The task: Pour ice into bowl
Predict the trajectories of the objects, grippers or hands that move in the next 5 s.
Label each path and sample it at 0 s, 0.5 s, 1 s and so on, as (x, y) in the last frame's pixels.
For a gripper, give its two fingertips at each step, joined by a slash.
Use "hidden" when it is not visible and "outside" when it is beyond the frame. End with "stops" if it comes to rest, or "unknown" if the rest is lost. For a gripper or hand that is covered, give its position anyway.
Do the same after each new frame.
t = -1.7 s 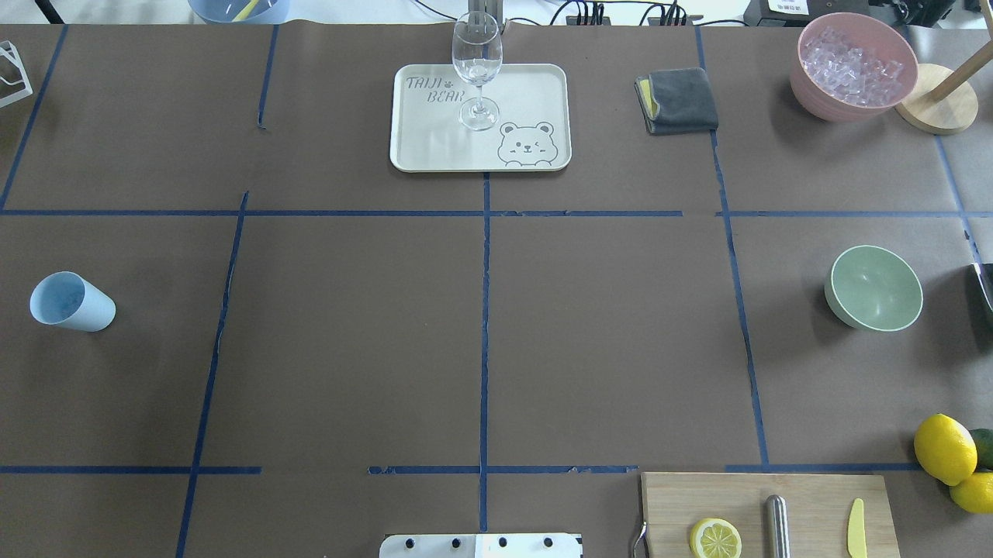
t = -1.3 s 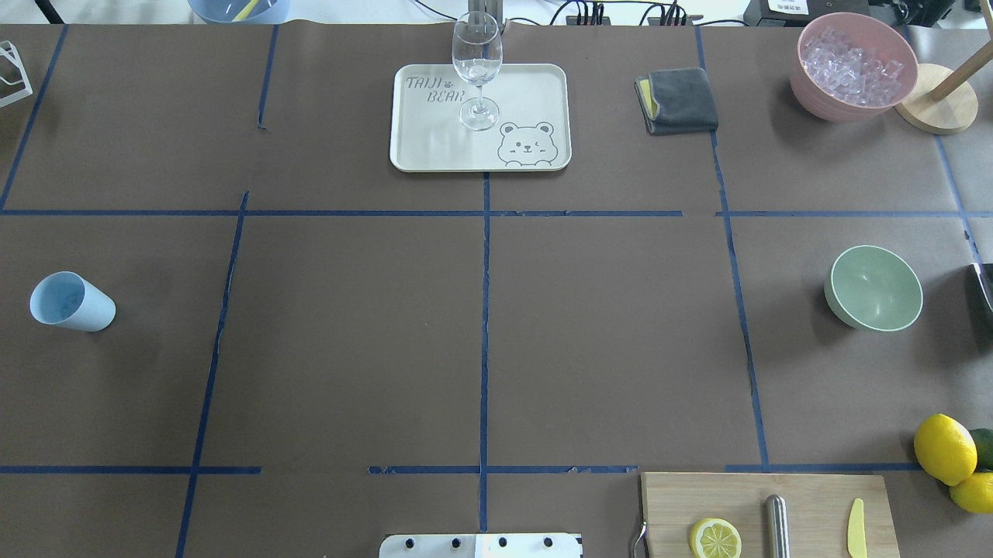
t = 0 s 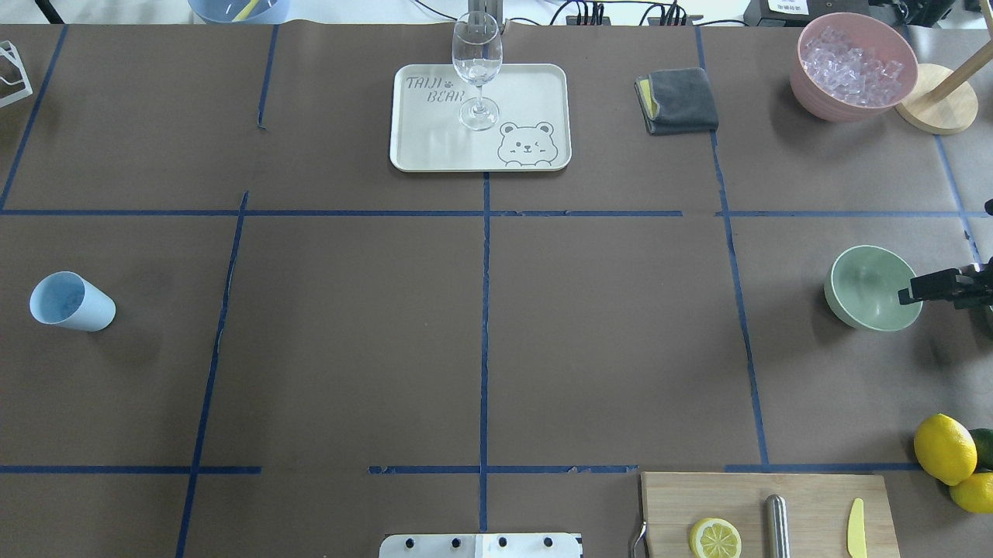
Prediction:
green bowl: (874, 288) (873, 289) (867, 294) (857, 288) (825, 272) (726, 248) (606, 253) (513, 262) (419, 271) (374, 278) (352, 284)
robot's left gripper: outside outside outside outside outside outside outside/(56, 321) (17, 358)/(81, 351) (7, 350)/(73, 342) (7, 344)/(72, 335) (18, 341)/(82, 332)
robot's right gripper: (902, 298)/(953, 301) (887, 299)/(930, 303) (895, 300)/(899, 300) (884, 293)/(886, 294) (847, 270)/(849, 271) (759, 261)/(762, 262) (630, 273)/(633, 274) (527, 302)/(530, 303) (463, 297)/(466, 298) (387, 298)/(390, 298) (366, 303)/(369, 304)

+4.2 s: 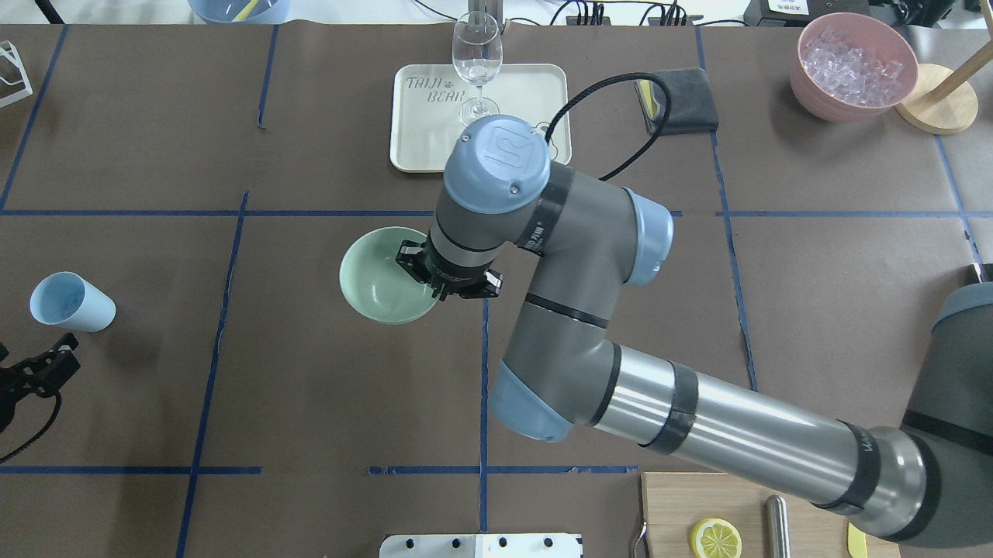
green bowl: (389, 274) (367, 280) (345, 286) (332, 290) stops
light blue cup: (73, 302) (73, 302) (73, 302) (73, 302) (73, 302) (73, 302) (71, 301) (70, 296) (95, 272) (126, 244) (162, 220)
robot's left gripper: (5, 347)/(71, 339) (12, 342)/(76, 334) (20, 341)/(84, 333) (31, 341)/(94, 333) (33, 336)/(96, 328) (45, 325)/(106, 317) (46, 308)/(108, 299) (50, 293)/(111, 284) (64, 266)/(110, 262) (77, 226)/(127, 227) (162, 207)/(211, 213)
robot's right gripper: (436, 294)/(439, 295) (374, 300)/(377, 301) (366, 300)/(369, 301) (356, 292)/(387, 300) (339, 281)/(397, 297) (331, 267)/(391, 285) (339, 245)/(402, 265) (364, 232)/(427, 253) (372, 226)/(435, 247) (422, 238)/(485, 258) (461, 244)/(523, 262)

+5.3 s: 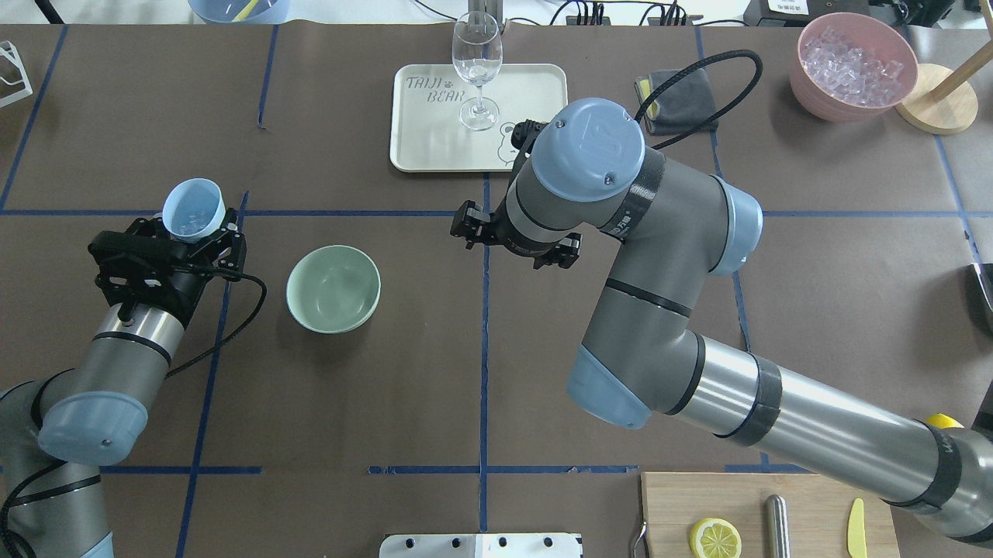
light blue cup: (196, 212) (217, 214) (257, 231) (260, 239) (251, 239) (247, 235) (243, 232) (242, 231) (232, 232) (166, 242) (94, 251)
clear ice cubes: (196, 217) (217, 216) (257, 234) hidden hidden hidden (341, 296) stops
robot's left gripper: (190, 199)/(239, 209) (197, 197)/(244, 216) (239, 205)/(277, 232) (249, 208)/(274, 237) (253, 205)/(266, 234) (253, 205)/(256, 232) (250, 199)/(250, 225) (250, 199)/(249, 224) (239, 200)/(239, 225) (156, 213)/(163, 237) (47, 222)/(60, 245)
robot's right gripper: (488, 247)/(549, 263) (522, 253)/(583, 266) stops

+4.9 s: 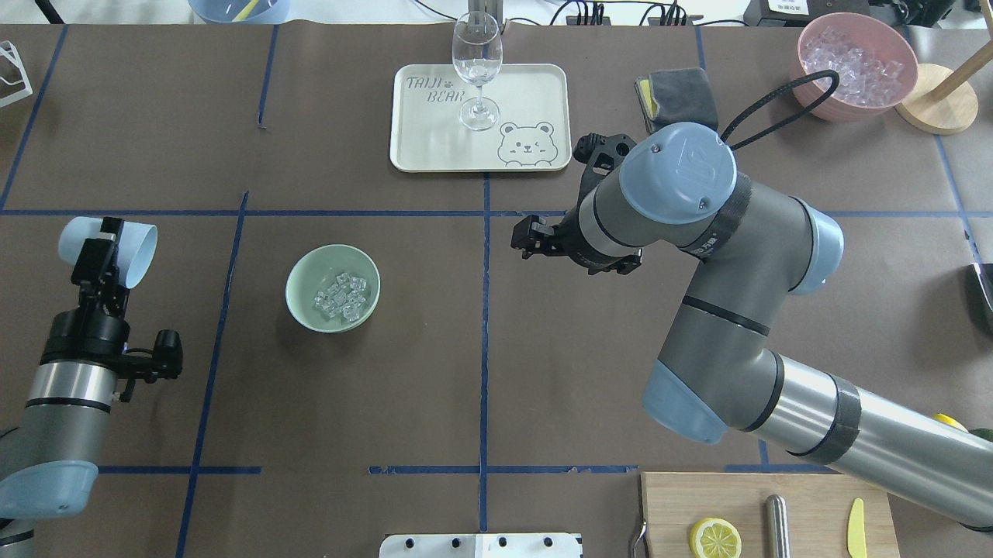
light blue cup: (109, 250) (47, 256) (5, 263) (19, 270) (30, 275) (32, 276) (34, 277) (41, 284) stops
robot's left gripper: (74, 221)/(85, 245) outside/(11, 249) outside/(16, 254) outside/(50, 266) (12, 251)/(67, 272) (13, 260)/(63, 272) (21, 267)/(66, 274) (34, 273)/(75, 279) stops
robot's right gripper: (526, 253)/(586, 268) (523, 253)/(583, 267) (521, 252)/(582, 266) (522, 247)/(582, 261) (522, 242)/(582, 257) (525, 240)/(586, 254) (522, 244)/(583, 258) (475, 265)/(535, 279) (409, 280)/(467, 295) (363, 273)/(421, 288) (352, 274)/(409, 288)

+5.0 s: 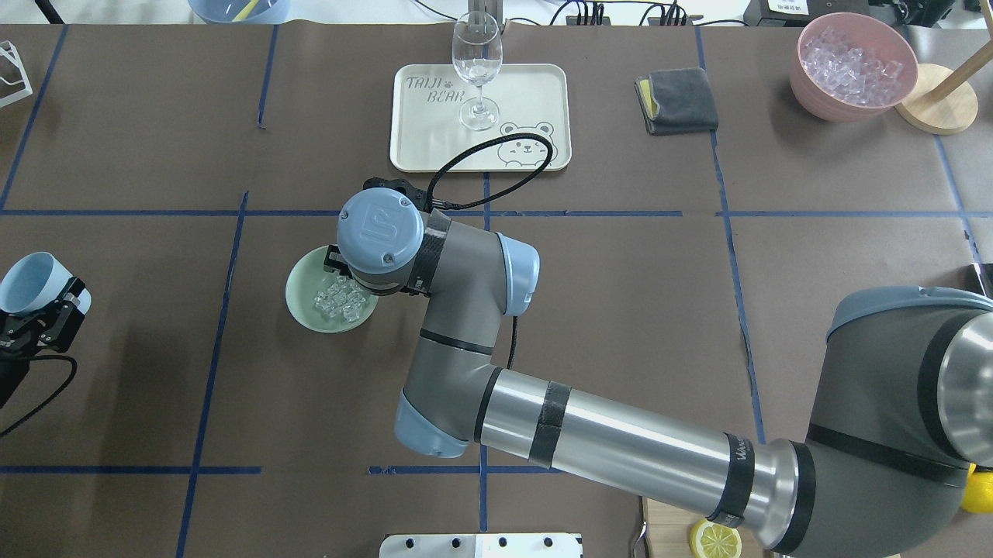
green bowl: (332, 290) (332, 290) (332, 290) (328, 286) (322, 279) (316, 270) (336, 260) (429, 246) (508, 248) (620, 253) (738, 262)
light blue cup: (42, 287) (42, 287) (43, 290) (68, 295) (79, 298) stops
clear ice cubes: (341, 298) (341, 298) (341, 298) (336, 297) (331, 291) (325, 282) (344, 273) (431, 260) (507, 261) (614, 265) (728, 273)
robot's left gripper: (37, 276)/(78, 280) (37, 275)/(78, 280) (31, 276)/(83, 283) (29, 278)/(89, 286) (32, 279)/(92, 286) (29, 271)/(89, 278) (19, 243)/(81, 253) outside/(69, 214) outside/(68, 191) outside/(14, 195) outside
robot's right gripper: (352, 275)/(409, 289) (355, 289)/(401, 300) (376, 299)/(380, 300) (373, 296)/(375, 297) (365, 288)/(367, 289) (359, 279)/(362, 280) (381, 262)/(384, 263) (474, 254)/(477, 254) (578, 254)/(581, 254) (681, 250)/(684, 250) (797, 264)/(799, 263)

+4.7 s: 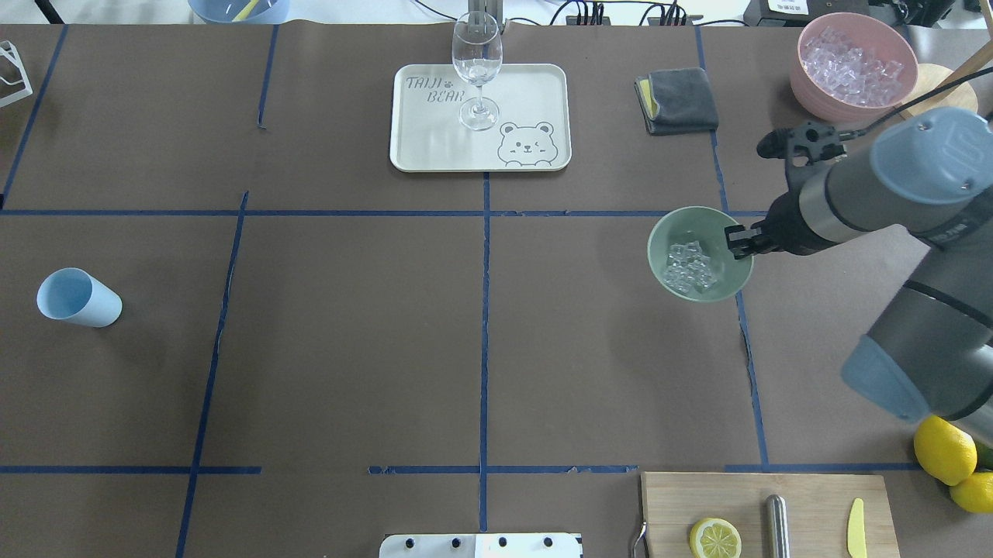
green bowl: (700, 254) (773, 268) (846, 283) (870, 293) stops
clear ice cubes: (690, 267) (761, 279) (831, 292) (853, 301) stops
robot's right gripper: (734, 253)/(737, 252) (842, 276)/(845, 275) (887, 287)/(889, 287) (897, 288)/(910, 288) (912, 264)/(961, 268) (976, 243)/outside outside outside outside outside outside

